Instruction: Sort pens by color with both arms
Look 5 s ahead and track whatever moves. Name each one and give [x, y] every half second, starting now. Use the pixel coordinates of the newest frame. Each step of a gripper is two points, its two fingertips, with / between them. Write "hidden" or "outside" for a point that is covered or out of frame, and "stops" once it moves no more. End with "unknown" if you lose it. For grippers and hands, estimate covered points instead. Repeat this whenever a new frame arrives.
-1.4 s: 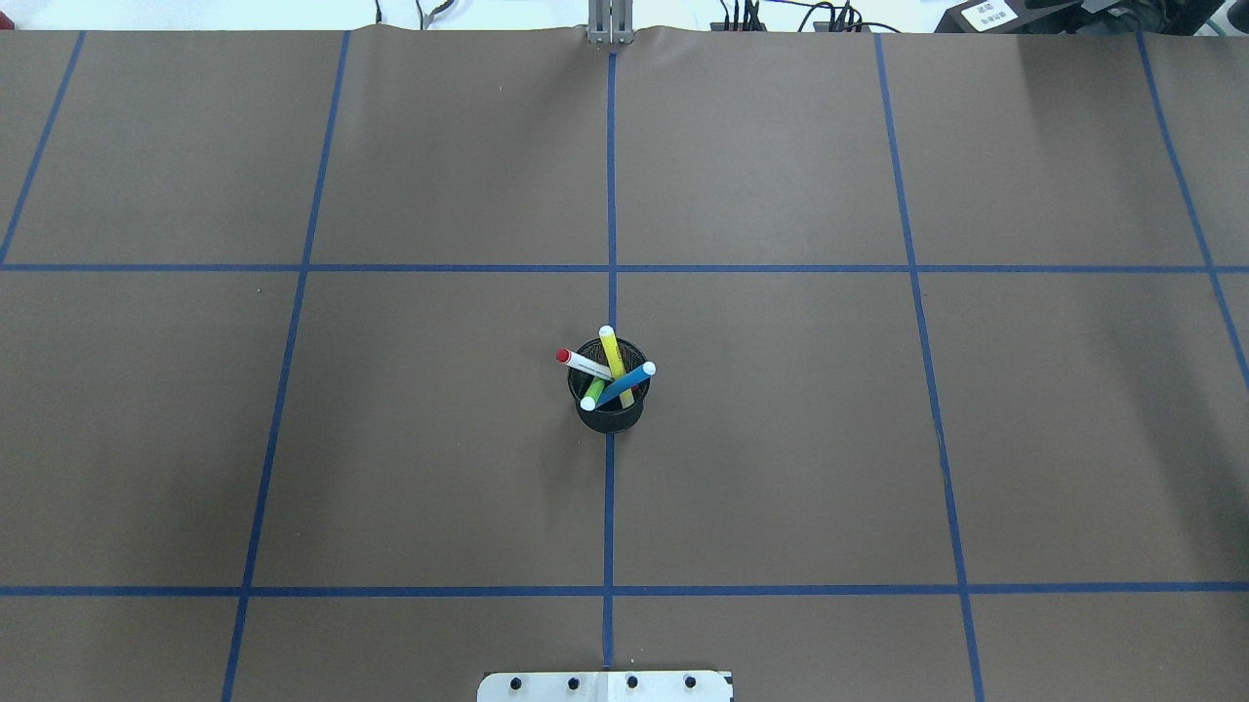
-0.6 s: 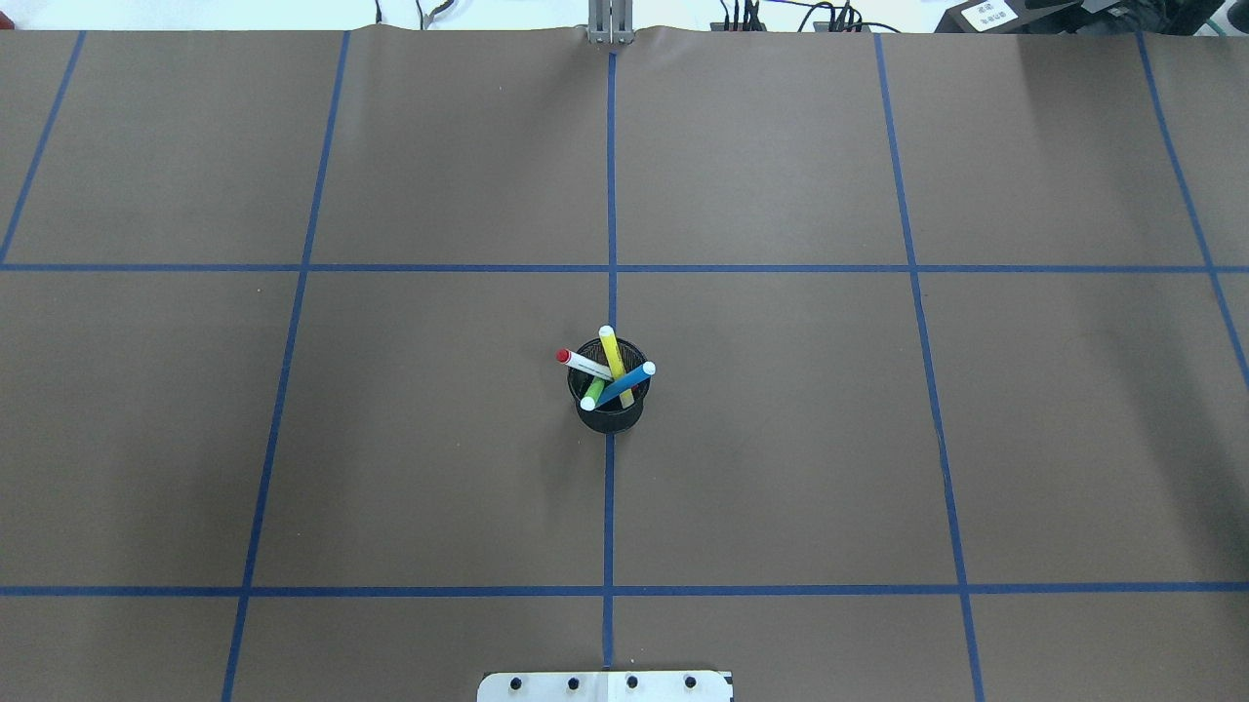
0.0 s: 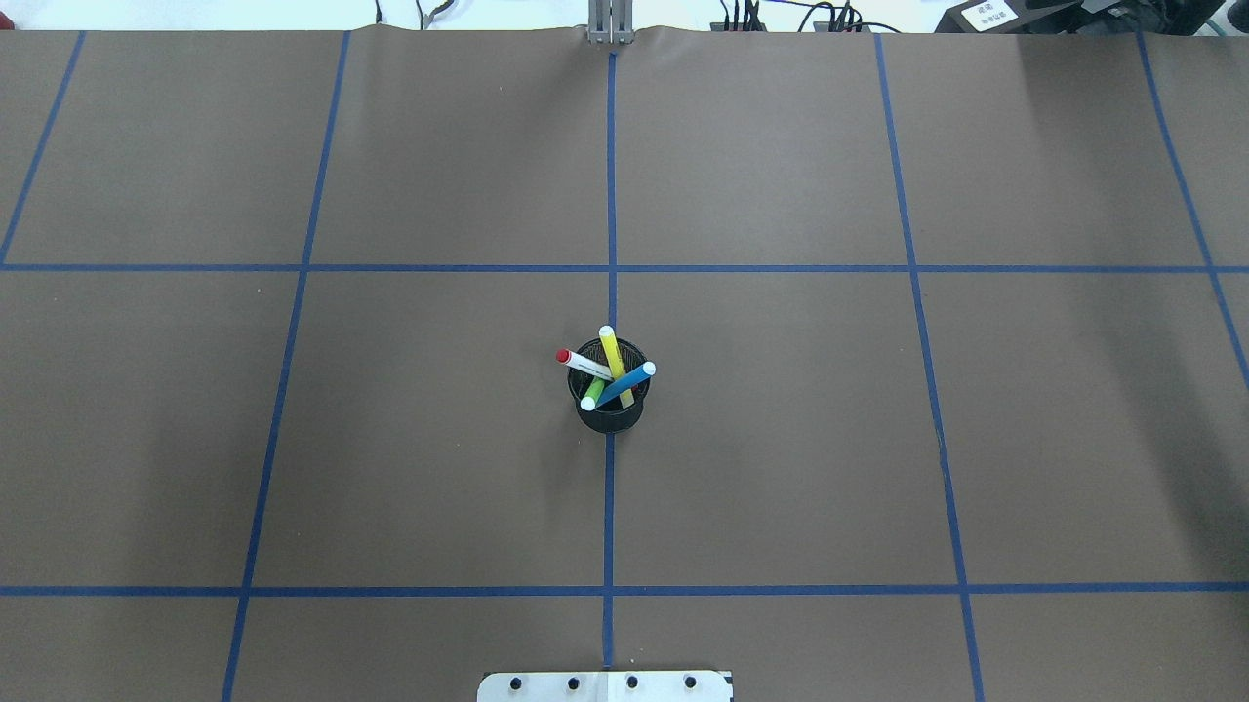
robot's right gripper: outside outside [1195, 199]/outside [1031, 182]/[1082, 147] [894, 183]/[951, 148] [780, 204]/[845, 172] [676, 224]/[749, 190] [643, 297]/[708, 257] [643, 353]/[696, 314] [634, 385]/[680, 350] [635, 383]/[663, 362]

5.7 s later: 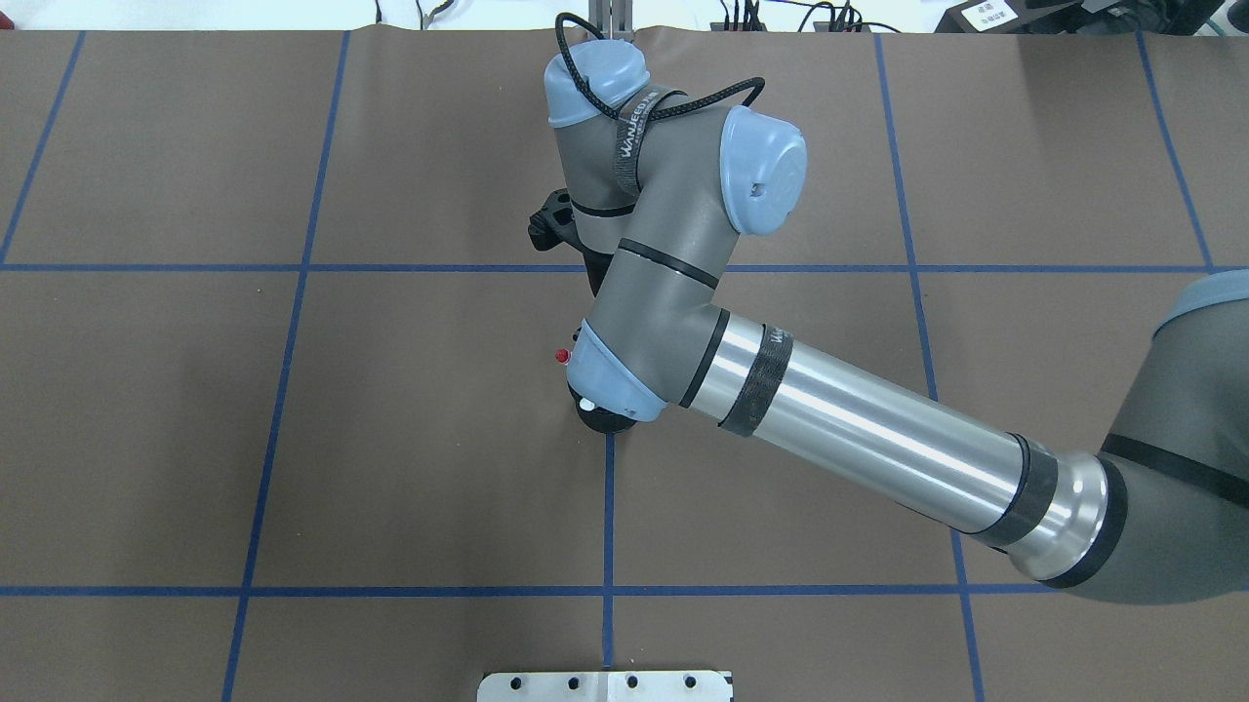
blue pen: hidden hidden hidden hidden hidden hidden hidden hidden hidden [589, 371] [598, 324]
red and white marker: [589, 367] [589, 367] [589, 367] [589, 367] [589, 367] [589, 367] [589, 367] hidden hidden hidden [609, 398]
robot's right gripper: [633, 379]/[656, 361] [637, 374]/[649, 365] [641, 369]/[641, 369] [632, 377]/[652, 362] [620, 396]/[666, 358] [627, 402]/[664, 372] [632, 399]/[657, 379] [637, 393]/[648, 383] [631, 392]/[642, 382] [625, 392]/[637, 381] [635, 336]/[649, 325]

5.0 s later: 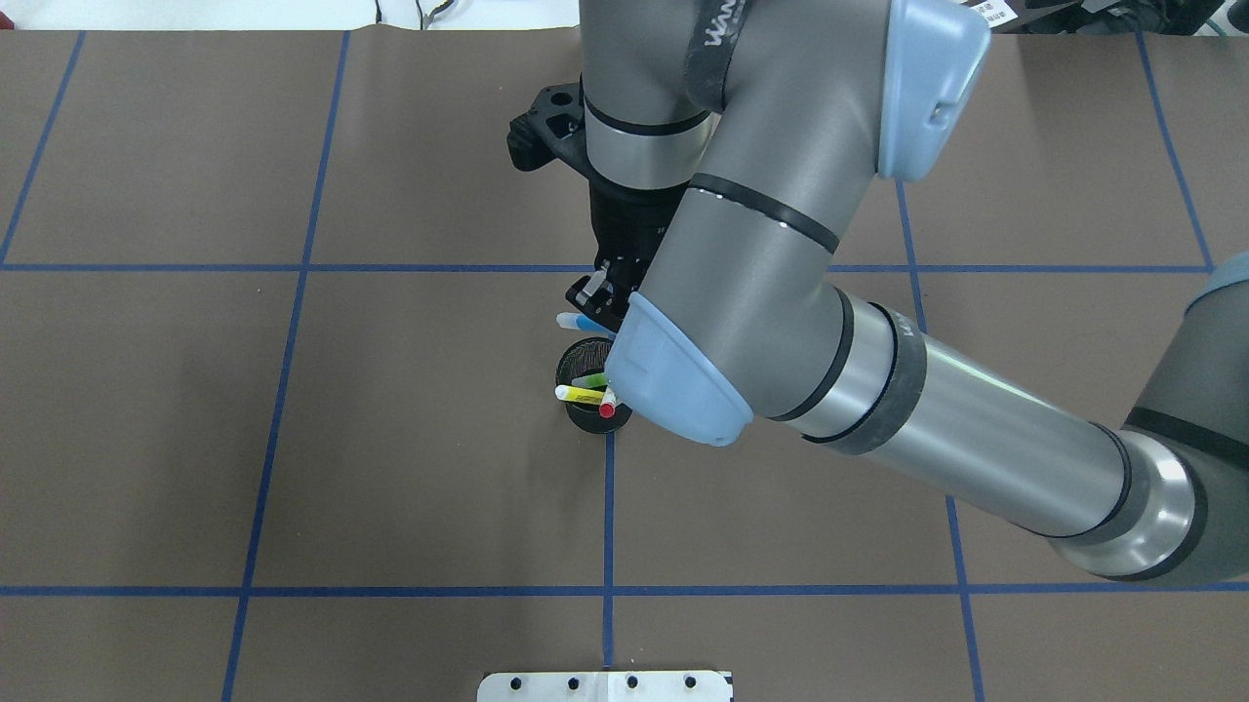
blue pen: [595, 328] [655, 234] [727, 175] hidden hidden [827, 119] [814, 140] hidden hidden hidden hidden
robot's right gripper: [634, 340]/[648, 329] [677, 251]/[694, 244] [707, 183]/[723, 179] [752, 136]/[767, 134] [822, 116]/[836, 114] [833, 147]/[846, 147] [781, 168]/[794, 168] [698, 178]/[711, 178] [663, 193]/[675, 194] [659, 205]/[677, 205] [640, 203]/[681, 201]

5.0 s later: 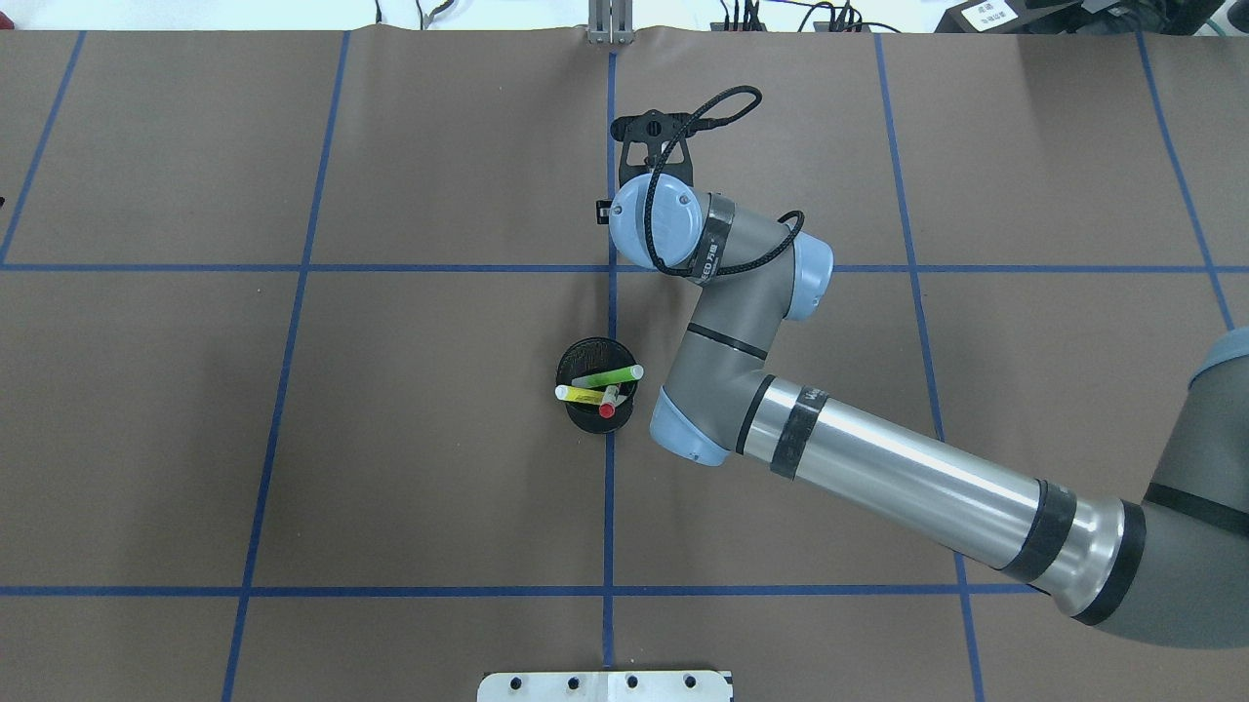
robot's left gripper: outside outside/[10, 189] [60, 160]/[129, 172] [212, 162]/[289, 171] [342, 199]/[424, 207] [490, 271]/[575, 277] [549, 348]/[619, 353] [577, 389]/[626, 391] [582, 399]/[629, 401] [589, 413]/[632, 416] [593, 420]/[632, 422]
robot's right gripper: [641, 204]/[680, 202] [635, 167]/[704, 165] [692, 139]/[763, 138] [782, 112]/[855, 104] [885, 115]/[955, 105] [959, 127]/[1030, 112] [985, 134]/[1055, 119] stops

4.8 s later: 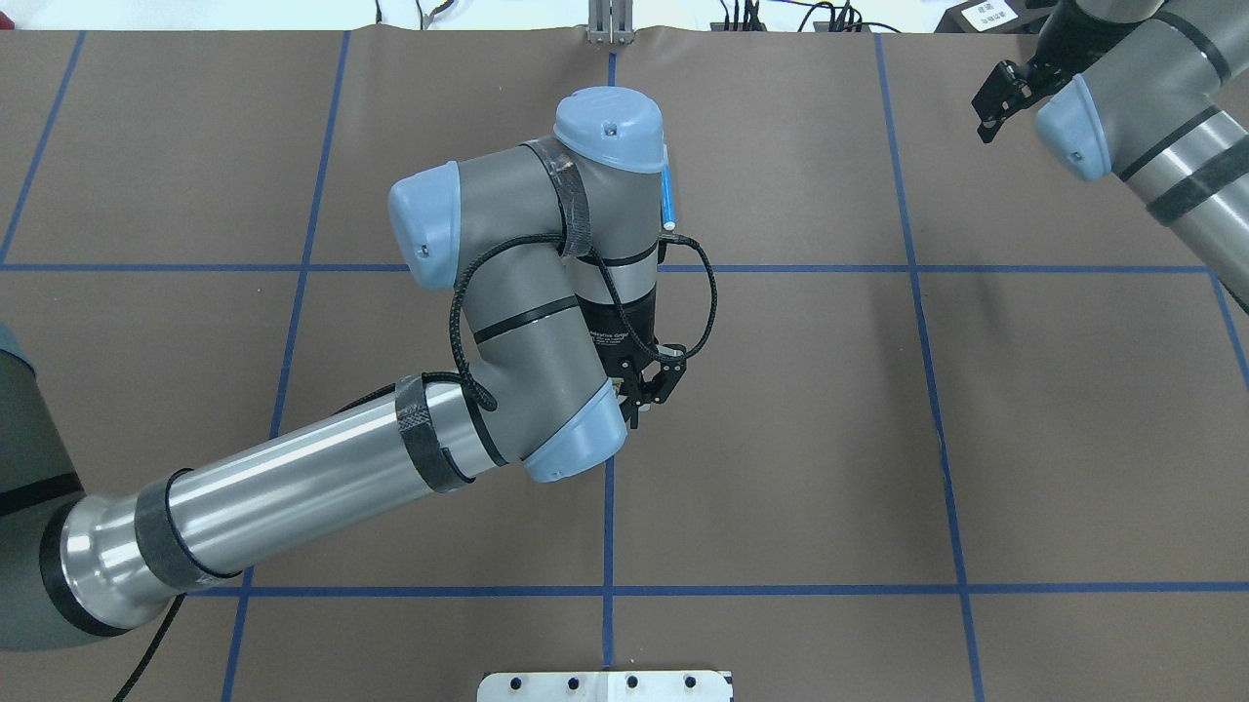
red and white marker: hidden hidden [613, 394] [614, 395] [604, 400] [591, 387] [586, 330] [590, 269] [595, 226] hidden hidden
robot's left gripper: [593, 419]/[632, 421] [593, 421]/[628, 424] [604, 422]/[619, 423] [611, 422]/[626, 423] [602, 432]/[619, 433] [582, 430]/[601, 432] [571, 374]/[589, 375] [572, 305]/[589, 306] [587, 258]/[603, 258] [601, 224]/[615, 224] [611, 201]/[624, 200]

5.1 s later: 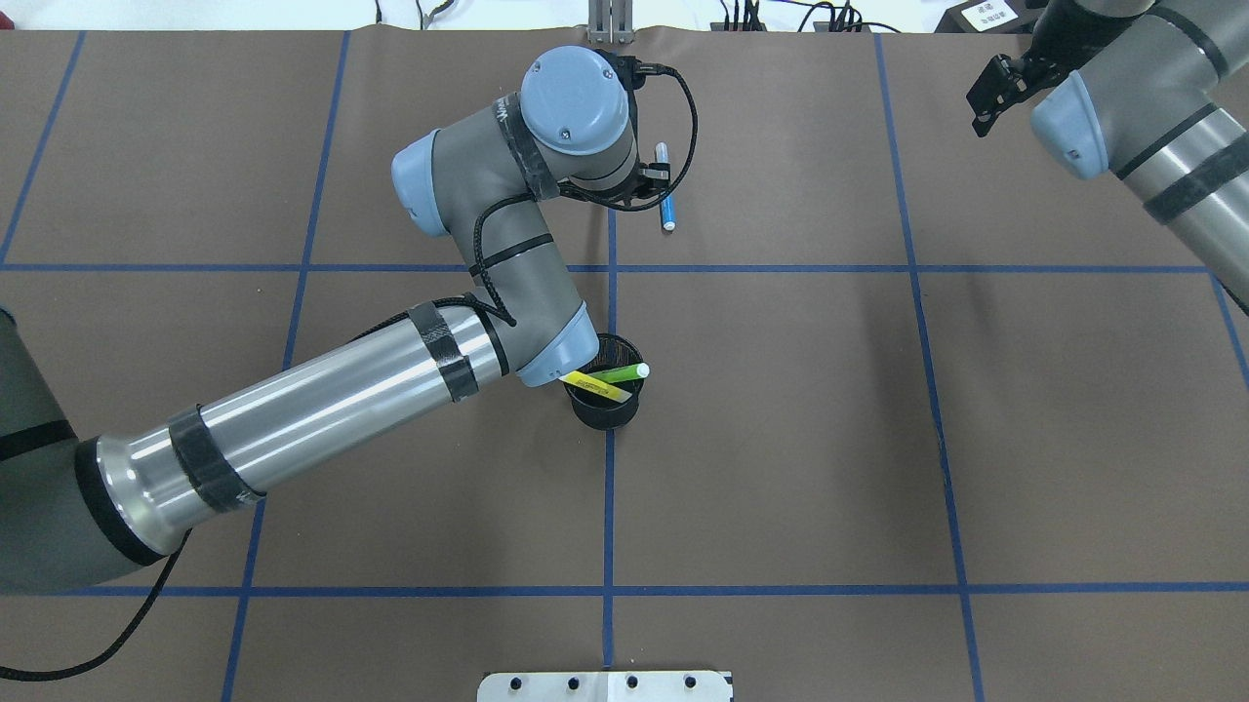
robot's left gripper: [612, 197]/[625, 197] [614, 188]/[626, 189] [606, 188]/[620, 189] [587, 184]/[636, 189] [581, 165]/[641, 170] [570, 139]/[639, 145] [526, 129]/[605, 139] [399, 136]/[483, 154] [298, 144]/[383, 170] [194, 132]/[276, 162] [155, 141]/[234, 173]
robot's right gripper: [979, 131]/[1050, 115] [977, 132]/[1047, 115] [974, 134]/[1044, 117] [972, 133]/[1042, 116] [968, 128]/[1038, 111] [958, 118]/[1030, 103] [946, 106]/[1018, 94] [913, 96]/[990, 92] [858, 110]/[939, 113] [784, 135]/[867, 140] [703, 195]/[788, 192]

